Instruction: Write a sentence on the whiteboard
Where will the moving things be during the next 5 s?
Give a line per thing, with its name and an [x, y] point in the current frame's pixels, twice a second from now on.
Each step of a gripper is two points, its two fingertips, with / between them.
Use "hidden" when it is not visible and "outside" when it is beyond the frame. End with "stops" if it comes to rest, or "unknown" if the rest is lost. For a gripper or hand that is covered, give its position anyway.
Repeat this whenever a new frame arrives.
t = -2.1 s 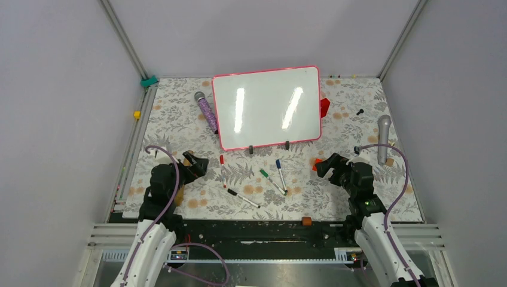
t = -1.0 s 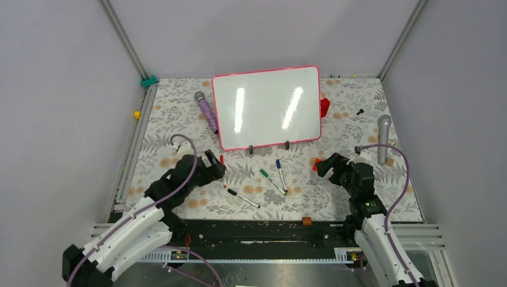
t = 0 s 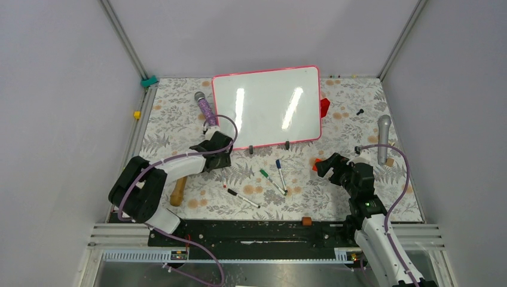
white marker with red tip: [223, 174] [223, 173] [224, 173] [230, 169] [240, 157] [247, 145] [248, 140] [252, 141] [252, 144] [254, 156] [254, 165]
red marker cap: hidden hidden hidden [226, 152] [232, 141] [238, 129] [239, 124] [245, 124] [246, 125] [242, 139] [238, 152]
robot's left gripper: [212, 164]/[225, 162] [222, 160]/[223, 160] [222, 158]/[223, 158] [228, 153]/[229, 153] [232, 141]/[232, 140] [240, 126]/[240, 125] [240, 125]/[240, 124] [246, 125]/[245, 125] [248, 127]/[246, 125] [240, 133]/[239, 126] [239, 139]/[239, 133]
robot's right gripper: [316, 163]/[333, 169] [316, 163]/[333, 169] [317, 161]/[333, 168] [310, 157]/[322, 164] [282, 150]/[291, 154] [260, 140]/[267, 141] [257, 144]/[262, 142] [252, 151]/[257, 148] [254, 155]/[254, 155] [260, 167]/[260, 167] [262, 175]/[262, 175]

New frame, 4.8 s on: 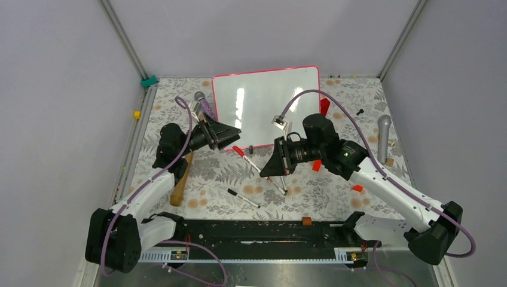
white marker with red tip: [254, 165] [253, 166] [252, 165] [251, 165] [252, 161] [256, 147] [258, 146] stops
red marker cap: [238, 151] [236, 153] [236, 152] [235, 154] [234, 152] [236, 140] [238, 139] [240, 138] stops
robot's left gripper: [240, 136]/[240, 130] [240, 144]/[240, 139] [241, 149]/[240, 146] [240, 152]/[240, 151] [238, 148]/[238, 148] [239, 136]/[239, 135] [243, 133]/[242, 132] stops
robot's right gripper: [261, 173]/[261, 173] [260, 174]/[260, 174] [258, 171]/[258, 171] [257, 172]/[257, 172] [255, 158]/[263, 154] [252, 141]/[256, 141] stops

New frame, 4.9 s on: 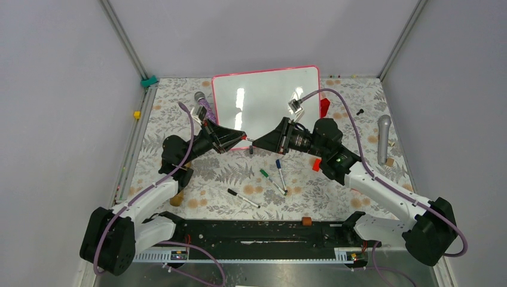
white marker with red tip: [261, 145] [263, 147] [285, 157] [306, 167] hidden hidden hidden hidden hidden hidden hidden
red marker cap: [242, 136] [242, 139] [227, 149] [210, 160] [203, 166] [202, 168] [206, 153] [210, 146] [212, 144] [212, 144] hidden
robot's left gripper: [246, 134]/[246, 133] [246, 135]/[245, 134] [231, 136]/[231, 135] [211, 156]/[212, 155] [202, 165]/[203, 164] [202, 171]/[203, 169] [205, 150]/[207, 149] [205, 151]/[211, 145] [203, 156]/[218, 145] [202, 164]/[217, 154] [204, 160]/[218, 150]
robot's right gripper: [252, 143]/[253, 143] [255, 144]/[255, 145] [272, 151]/[273, 151] [293, 165]/[294, 165] [309, 169]/[310, 169] [309, 171]/[311, 171] [309, 172]/[311, 173] [314, 172]/[316, 172] [308, 178]/[309, 178] [314, 176]/[316, 177] [311, 173]/[313, 174]

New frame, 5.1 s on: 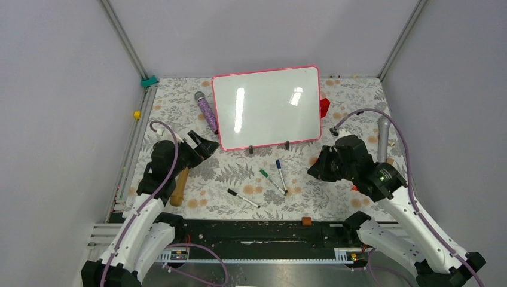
white marker with red tip: hidden hidden hidden [300, 148] [308, 147] stops
robot's left gripper: [204, 153]/[218, 143] [206, 151]/[220, 144] [205, 152]/[219, 149] [206, 155]/[221, 152] [203, 139]/[219, 133] [203, 137]/[219, 132] [200, 130]/[216, 126] [197, 128]/[210, 120] [206, 123]/[218, 120] [204, 119]/[217, 118] [208, 123]/[220, 121]
robot's right gripper: [309, 171]/[311, 171] [308, 172]/[310, 172] [300, 163]/[302, 163] [295, 149]/[296, 149] [306, 147]/[307, 147] stops

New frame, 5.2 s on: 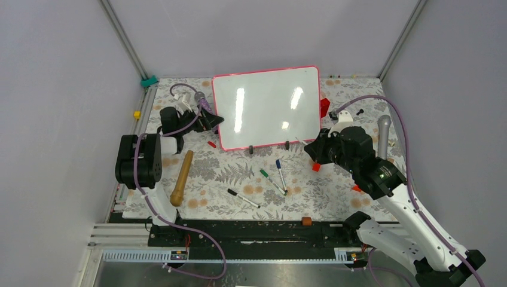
white marker with red tip: [310, 146] [310, 145] [309, 146] [308, 147] [306, 147] [305, 147] [303, 146] [304, 144] [304, 142] [302, 140] [301, 139]
robot's left gripper: [212, 120]/[223, 118] [218, 120]/[226, 120] [220, 132]/[228, 132] [223, 138]/[231, 138] [225, 142]/[234, 143] [221, 141]/[232, 141] [217, 133]/[230, 137] [201, 130]/[218, 132] [193, 133]/[212, 134] [192, 135]/[210, 135] [176, 139]/[195, 132]
robot's right gripper: [306, 147]/[307, 146] [306, 146]/[308, 145] [305, 146]/[307, 146] [304, 147]/[305, 147] [303, 148]/[305, 147] [302, 148]/[304, 148] [300, 144]/[301, 144] [300, 143]/[302, 143] [303, 144]/[304, 143] [298, 141]/[300, 140] [297, 137]/[299, 136]

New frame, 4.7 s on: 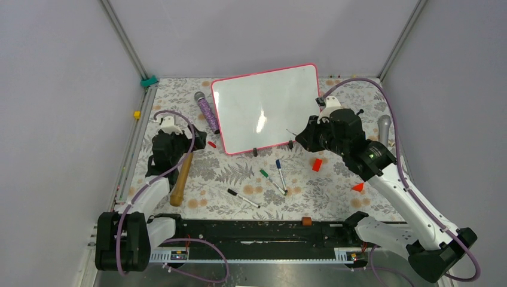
robot's left gripper: [185, 136]/[204, 133] [181, 138]/[200, 131] [197, 119]/[211, 111] [208, 109]/[212, 99] [205, 99]/[201, 89] [214, 102]/[210, 93] [216, 109]/[216, 106] [218, 111]/[219, 112] [221, 114]/[221, 114] [223, 117]/[224, 117] [228, 121]/[229, 122]

